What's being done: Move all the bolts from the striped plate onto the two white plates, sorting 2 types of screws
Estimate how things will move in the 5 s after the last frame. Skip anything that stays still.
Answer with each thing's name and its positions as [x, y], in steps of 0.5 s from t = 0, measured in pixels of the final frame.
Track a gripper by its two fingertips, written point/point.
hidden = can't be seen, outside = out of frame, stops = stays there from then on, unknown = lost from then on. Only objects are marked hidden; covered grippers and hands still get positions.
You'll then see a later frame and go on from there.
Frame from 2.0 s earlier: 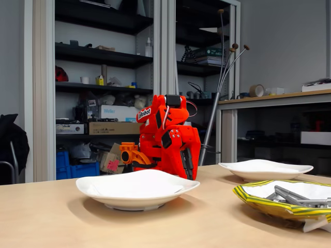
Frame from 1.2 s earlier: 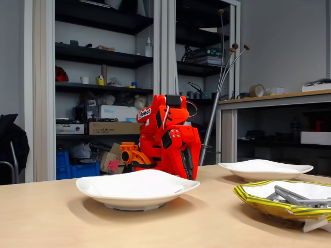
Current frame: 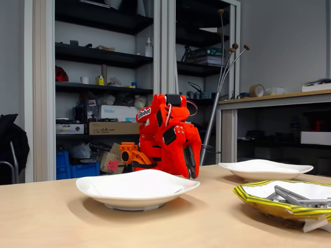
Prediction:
long silver bolt: [291, 199] [291, 199] [291, 199] [291, 199] [291, 199] [298, 198] [310, 196] [316, 195] [308, 200] [305, 203] [303, 202]
long silver bolt: [310, 202] [310, 202] [310, 202] [310, 202] [310, 202] [312, 198] [316, 192] [318, 190] [315, 199] [314, 203] [311, 202]
short silver bolt: [308, 207] [308, 207] [308, 207] [308, 207] [308, 207] [308, 207] [307, 206] [306, 206] [304, 207] stops
gripper: [194, 181]/[192, 181] [201, 146]/[201, 146] [248, 144]/[243, 143] [297, 158]/[289, 159] [294, 182]/[286, 184] [296, 200]/[289, 201] [299, 206]/[299, 206] [303, 187]/[303, 187] [305, 198]/[301, 199] [306, 199]/[303, 199] [300, 199]/[299, 199]

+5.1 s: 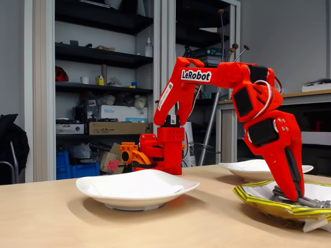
long silver bolt: [303, 202] [297, 202] [304, 194] [286, 184] [218, 173] [162, 176] [133, 186] [123, 190] stops
long silver bolt: [310, 202] [305, 201] [306, 187] [286, 174] [221, 163] [165, 165] [141, 179] [137, 187] stops
gripper: [298, 199]/[298, 199] [287, 208]/[285, 208] [284, 208]/[284, 208] [280, 177]/[280, 177] [212, 160]/[212, 160] [163, 153]/[163, 153] [150, 166]/[142, 165] [192, 165]/[182, 165] [270, 164]/[264, 163] [294, 176]/[292, 175] [292, 204]/[288, 204]

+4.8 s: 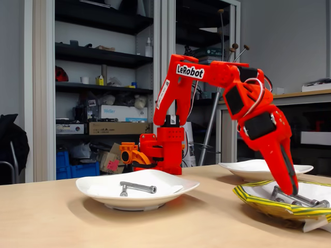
short silver bolt: [285, 203] [287, 202] [287, 189] [288, 180] [288, 167] [276, 148] [270, 159] [266, 172] stops
short silver bolt: [299, 206] [307, 206] stops
gripper: [295, 193]/[292, 193] [294, 210]/[292, 210] [290, 197]/[290, 197] [292, 174]/[292, 174] [292, 175]/[292, 175] [281, 146]/[281, 146] [270, 150]/[263, 152] [290, 155]/[284, 157] [303, 176]/[298, 177] [307, 186]/[303, 187] [301, 196]/[296, 197]

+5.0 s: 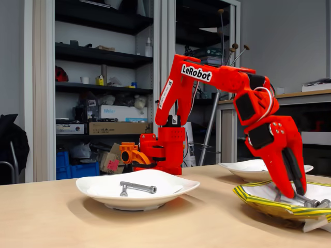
long silver bolt: [298, 196] [300, 196] [274, 168] [212, 165] [156, 174] [136, 186] [136, 187] stops
long silver bolt: [278, 198] [279, 200] [286, 200] [287, 200] [287, 200] [287, 200] [287, 200] [287, 200] [287, 200] [288, 200] [299, 202]
short silver bolt: [309, 206] [308, 206] [302, 205] [301, 205] [301, 205] [301, 205] [301, 205] [301, 205] [303, 205] [305, 205] [317, 206]
short silver bolt: [323, 205] [323, 205] [309, 203] [307, 203] [307, 203] [307, 203] [307, 203] [307, 203] [308, 203] [311, 203] [321, 204]
gripper: [301, 196]/[296, 197] [302, 202]/[302, 202] [286, 176]/[286, 176] [220, 161]/[220, 161] [150, 163]/[150, 163] [149, 169]/[143, 169] [220, 161]/[218, 161] [278, 162]/[273, 163] [298, 182]/[288, 184] [303, 201]/[294, 203] [305, 211]/[304, 211]

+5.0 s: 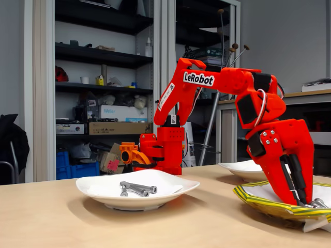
long silver bolt: [299, 202] [294, 199] [285, 199] [282, 199] [281, 199] [248, 175] [186, 160] [150, 172] [138, 188] stops
short silver bolt: [317, 206] [313, 205] [312, 205] [311, 205] [310, 205] [305, 205] [301, 205] stops
short silver bolt: [321, 204] [317, 204] [316, 204] [315, 204] [314, 204] [308, 204] [303, 204] stops
gripper: [305, 211]/[304, 211] [288, 189]/[288, 189] [285, 186]/[285, 186] [284, 204]/[280, 205] [286, 211]/[284, 212] [259, 183]/[259, 183] [191, 161]/[191, 161] [139, 163]/[136, 163] [145, 161]/[142, 161] [183, 149]/[180, 149] [233, 163]/[231, 163]

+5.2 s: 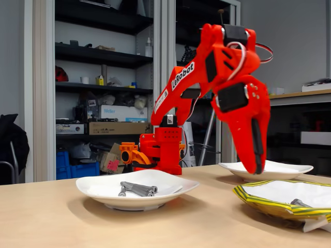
gripper: [257, 172]/[255, 172] [296, 181]/[291, 182] [320, 186]/[312, 188] [320, 202]/[313, 204] [309, 211]/[307, 211] [314, 208]/[313, 208] [318, 200]/[307, 204] [305, 203]/[294, 207] [302, 201]/[302, 201] [303, 204]/[296, 206] [306, 207]/[300, 209]

